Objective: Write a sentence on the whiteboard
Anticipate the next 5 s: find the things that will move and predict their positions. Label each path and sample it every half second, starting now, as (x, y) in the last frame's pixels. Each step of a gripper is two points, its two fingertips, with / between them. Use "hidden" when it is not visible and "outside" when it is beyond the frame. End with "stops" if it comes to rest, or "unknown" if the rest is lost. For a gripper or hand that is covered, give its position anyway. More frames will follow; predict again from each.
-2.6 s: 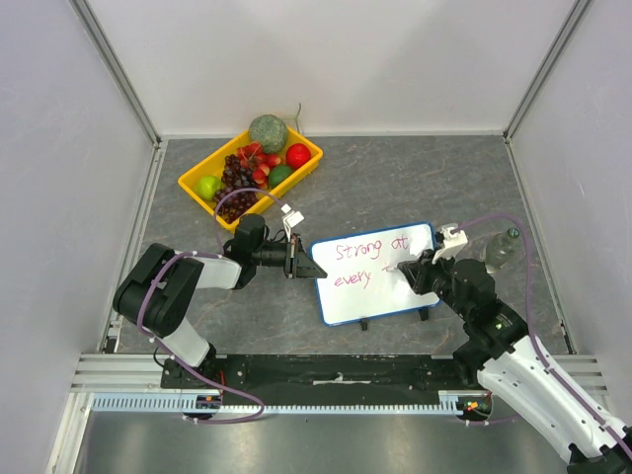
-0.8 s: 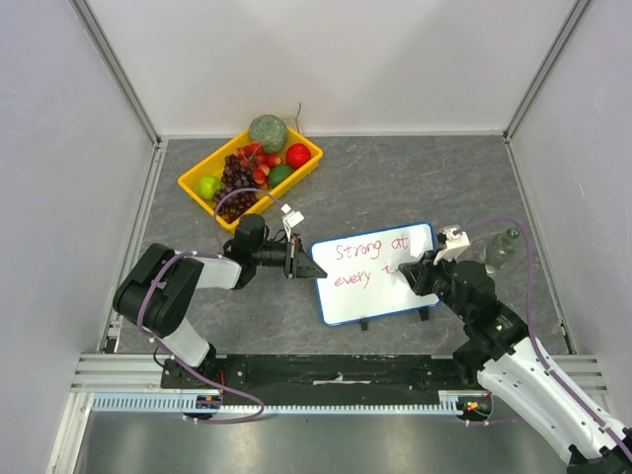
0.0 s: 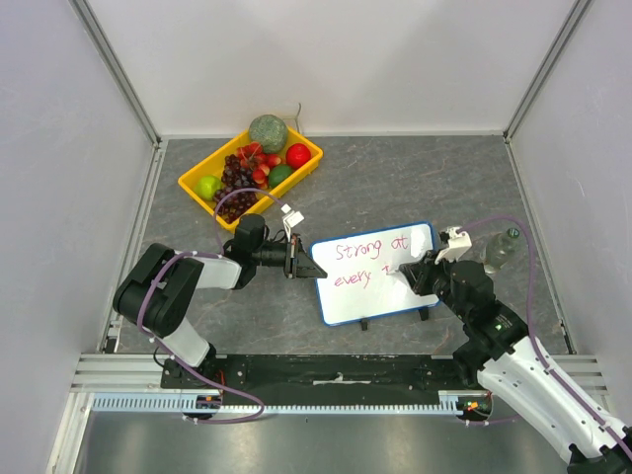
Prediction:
blue-framed whiteboard: (375, 274) (375, 274) (376, 275) (376, 274) (373, 271) (365, 271) (358, 271) stops
white and pink marker: (417, 264) (420, 258) (424, 247) (424, 247) (421, 248) (415, 252) (409, 256) (404, 256) stops
robot's left gripper: (326, 274)/(326, 274) (326, 274)/(326, 274) (320, 279)/(324, 283) (328, 282)/(330, 283) (330, 281)/(330, 281) (320, 282)/(320, 282) (310, 282)/(310, 282) stops
robot's right gripper: (404, 266)/(405, 265) (408, 261)/(410, 261) (407, 248)/(409, 248) (407, 248)/(409, 248) (407, 248)/(409, 248) (406, 249)/(408, 249) (395, 258)/(396, 257) (389, 256)/(390, 255) (387, 257)/(389, 257) (388, 259)/(390, 259) (390, 264)/(391, 263)

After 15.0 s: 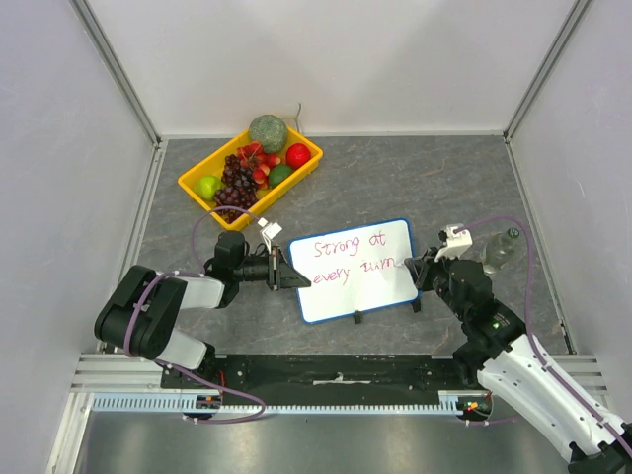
blue-framed whiteboard: (354, 271) (354, 271) (354, 271) (356, 269) (360, 263) (367, 254) (376, 247) stops
white and pink marker: (423, 258) (426, 255) (426, 256) (430, 254) (429, 253) (429, 254) (428, 256) (426, 257) (422, 264) (408, 288) (404, 306)
robot's left gripper: (309, 282)/(309, 282) (309, 282)/(309, 282) (309, 282)/(309, 282) (310, 282)/(310, 282) (316, 278)/(316, 278) (327, 266)/(327, 266) (336, 257)/(336, 257) (337, 266)/(337, 266) (328, 258)/(336, 264) (292, 241)/(312, 246) (278, 239)/(302, 245)
robot's right gripper: (409, 259)/(411, 259) (411, 255)/(413, 255) (411, 257)/(412, 257) (416, 251)/(417, 251) (415, 252)/(417, 252) (414, 253)/(416, 253) (412, 255)/(414, 254) (410, 256)/(412, 255) (408, 262)/(410, 262) (395, 287)/(396, 287) (389, 311)/(391, 312)

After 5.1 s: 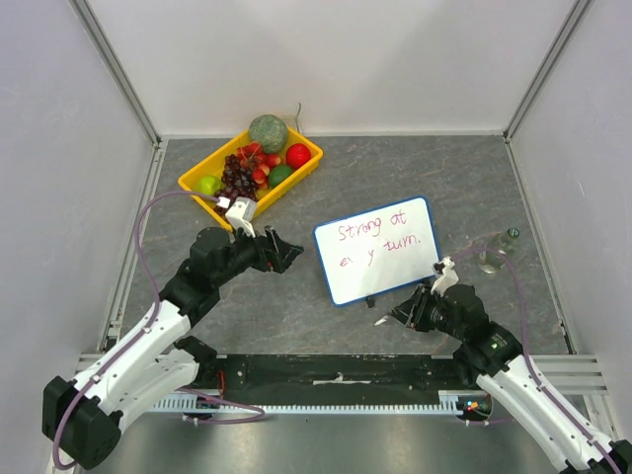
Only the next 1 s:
white and pink marker: (404, 309) (396, 306) (388, 302)
robot's left gripper: (277, 241)/(301, 247) (275, 241)/(298, 248) (261, 239)/(287, 243)
robot's right gripper: (387, 313)/(393, 314) (383, 301)/(406, 303) (398, 251)/(429, 250)

